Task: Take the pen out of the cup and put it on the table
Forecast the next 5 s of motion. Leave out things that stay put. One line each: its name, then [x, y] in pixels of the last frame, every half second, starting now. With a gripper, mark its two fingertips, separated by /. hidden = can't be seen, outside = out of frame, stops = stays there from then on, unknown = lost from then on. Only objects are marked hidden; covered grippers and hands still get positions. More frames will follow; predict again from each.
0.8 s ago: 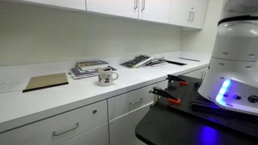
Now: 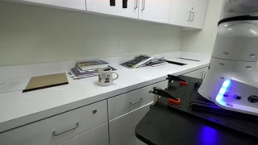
orange and black pen: [105, 76] [105, 76] [105, 76] [105, 76] [105, 76] [105, 76] [105, 76] [105, 75] [105, 75] [105, 75] [103, 67]
gripper: [123, 8]/[112, 6] [118, 40]/[114, 42] [120, 51]/[120, 55] [119, 51]/[120, 55] [115, 59]/[116, 61] [108, 64]/[109, 66] [106, 69]/[106, 69] [106, 70]/[106, 71] [107, 70]/[108, 71] [107, 69]/[108, 70] [106, 62]/[106, 62]

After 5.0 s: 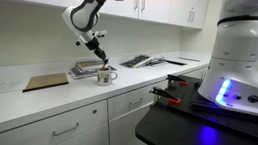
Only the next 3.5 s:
orange and black pen: [103, 67] [105, 60] [111, 58] [115, 61] [116, 66] [118, 70] [122, 74] [124, 76]
gripper: [106, 62]/[106, 62] [108, 54]/[109, 54] [113, 54]/[113, 54] [120, 57]/[120, 57] [120, 65]/[119, 66] [123, 69]/[122, 69] [126, 72]/[125, 73] [129, 71]/[123, 73]

